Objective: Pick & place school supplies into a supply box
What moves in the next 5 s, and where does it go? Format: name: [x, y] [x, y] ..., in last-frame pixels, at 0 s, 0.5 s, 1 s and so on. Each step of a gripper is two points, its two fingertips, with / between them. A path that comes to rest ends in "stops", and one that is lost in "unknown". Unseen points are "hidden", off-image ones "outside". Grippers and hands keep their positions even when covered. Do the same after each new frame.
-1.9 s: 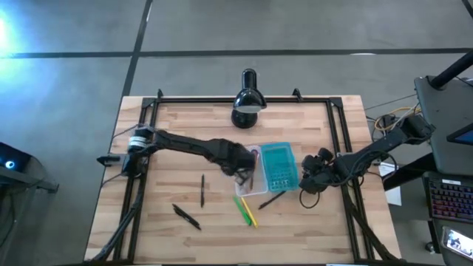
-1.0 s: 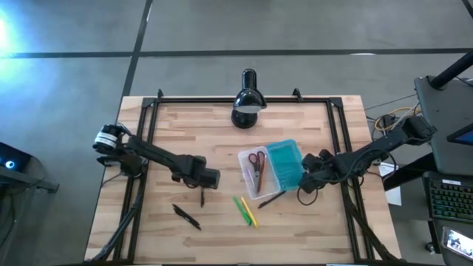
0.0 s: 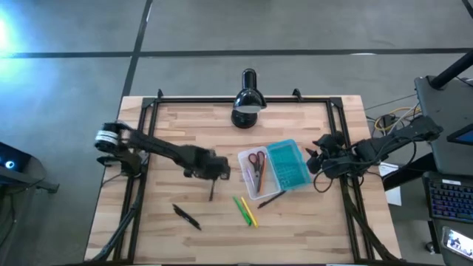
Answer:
black pen: [214, 185] [236, 154] [253, 175] [248, 180] stops
black pen: [186, 214] [186, 214] [186, 214] [186, 214] [186, 214] [186, 214] [186, 214] [185, 215] [185, 216] [187, 211] [215, 182]
robot's left gripper: [217, 176]/[217, 176] [247, 151]/[248, 150] [249, 164]/[253, 163] [211, 187]/[213, 192] [189, 206]/[188, 212] [188, 210]/[188, 216] [189, 210]/[188, 216] [188, 211]/[187, 217] [185, 212]/[184, 218] [187, 211]/[187, 212] [214, 185]/[215, 185]
robot's right gripper: [306, 148]/[312, 143] [308, 143]/[314, 137] [309, 143]/[316, 137] [307, 148]/[312, 141] [295, 158]/[299, 151] [289, 161]/[293, 153] [288, 162]/[292, 154] [288, 162]/[292, 154] [288, 162]/[292, 154] [288, 162]/[293, 154] [287, 151]/[294, 146]

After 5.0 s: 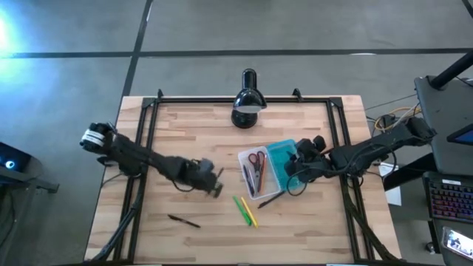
black pen: [215, 182] [244, 171] [254, 178] [256, 181] stops
black pen: [184, 221] [184, 221] [184, 221] [184, 221] hidden hidden hidden hidden hidden [263, 173] [266, 176]
robot's left gripper: [214, 185]/[215, 185] [249, 161]/[249, 161] [257, 176]/[260, 176] [206, 202]/[206, 208] [193, 217]/[191, 223] [190, 223]/[189, 229] [187, 221]/[186, 226] [192, 216]/[192, 216] [241, 169]/[241, 169] [259, 165]/[261, 164] [241, 166]/[244, 167]
robot's right gripper: [287, 151]/[294, 146] [291, 142]/[298, 138] [294, 143]/[301, 138] [294, 145]/[301, 139] [294, 145]/[301, 139] [295, 145]/[301, 139] [295, 145]/[302, 139] [295, 145]/[302, 139] [295, 140]/[303, 138] [296, 140]/[304, 137] [294, 156]/[298, 149]

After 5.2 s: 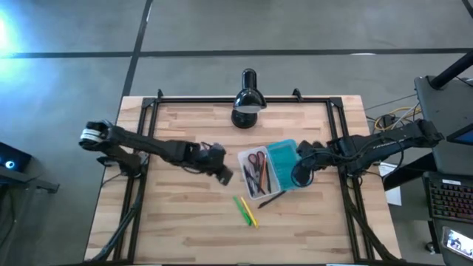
clear supply box with teal lid: [274, 168] [274, 168] [274, 168] [273, 165] [271, 161] stops
black pen: [268, 177] [268, 177] [268, 177] [266, 174] [265, 170] stops
black pen: [272, 199] [272, 199] [272, 199] [272, 199] [272, 199] [272, 199] [272, 199] [271, 189] [264, 167] [259, 169] [258, 171]
red-handled scissors: [256, 169] [256, 169] [256, 169] [255, 166] [254, 163] stops
robot's left gripper: [227, 169]/[230, 171] [214, 179]/[216, 181] [208, 174]/[210, 176] [208, 170]/[211, 172] stops
robot's right gripper: [293, 169]/[297, 163] [281, 195]/[286, 193] [276, 202]/[281, 199] [274, 191]/[278, 188] [278, 201]/[277, 193] [278, 202]/[275, 194] [277, 203]/[276, 197] [287, 203]/[286, 203] [262, 169]/[263, 168] [260, 167]/[264, 163] [276, 160]/[279, 153]

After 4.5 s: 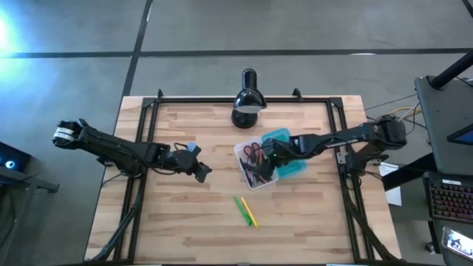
green highlighter: [242, 211] [242, 211] [242, 211] [242, 211] [242, 211] [242, 211] [238, 211] [238, 196] [249, 164] [259, 155] [264, 156]
robot's left gripper: [209, 168]/[212, 169] [210, 169]/[212, 170] [221, 182]/[224, 183] [221, 202]/[221, 206] [238, 202]/[235, 207] [243, 205]/[241, 209] [237, 210]/[236, 211] [236, 202]/[236, 202] [243, 152]/[243, 152] [258, 150]/[256, 152] [243, 164]/[242, 168]
robot's right gripper: [260, 167]/[264, 163] [276, 160]/[279, 153] [287, 159]/[290, 153] [289, 157]/[292, 152] [290, 156]/[292, 151] [292, 160]/[294, 155] [292, 160]/[295, 155] [292, 159]/[295, 153] [292, 157]/[295, 151] [292, 157]/[295, 151] [295, 159]/[297, 153]

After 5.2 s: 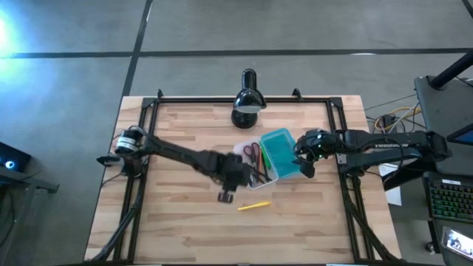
yellow highlighter: [254, 206] [254, 206] [254, 206] [254, 206] [259, 205] [269, 158] [259, 170] [259, 168] stops
robot's left gripper: [239, 179]/[239, 183] [219, 194]/[220, 198] [209, 189]/[210, 193] [208, 189]/[209, 193] [208, 189]/[209, 193] [211, 184]/[212, 188] [213, 185]/[214, 189] [215, 187]/[216, 191] [219, 192]/[220, 195] [211, 169]/[211, 172] [202, 155]/[200, 157]
robot's right gripper: [292, 161]/[294, 155] [283, 193]/[283, 185] [269, 208]/[268, 200] [263, 210]/[262, 202] [269, 204]/[269, 203] [273, 166]/[274, 166] [268, 171]/[272, 168] [290, 157]/[295, 153] [286, 163]/[290, 159] [297, 158]/[297, 153] [310, 164]/[307, 159]

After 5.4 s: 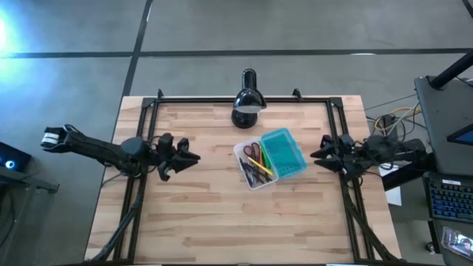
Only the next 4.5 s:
robot's left gripper: [197, 156]/[195, 159] [197, 155]/[196, 157] [198, 162]/[198, 165] [193, 162]/[193, 165] [185, 147]/[184, 149] [181, 140]/[180, 142] [185, 145]/[184, 147] [186, 147]/[186, 149] [182, 136]/[181, 136] [178, 129]/[176, 128]
robot's right gripper: [315, 161]/[311, 155] [305, 159]/[303, 154] [300, 162]/[299, 158] [301, 161]/[300, 157] [301, 161]/[300, 157] [301, 161]/[300, 157] [301, 161]/[300, 157] [301, 161]/[300, 156] [308, 139]/[311, 134] [339, 109]/[339, 108]

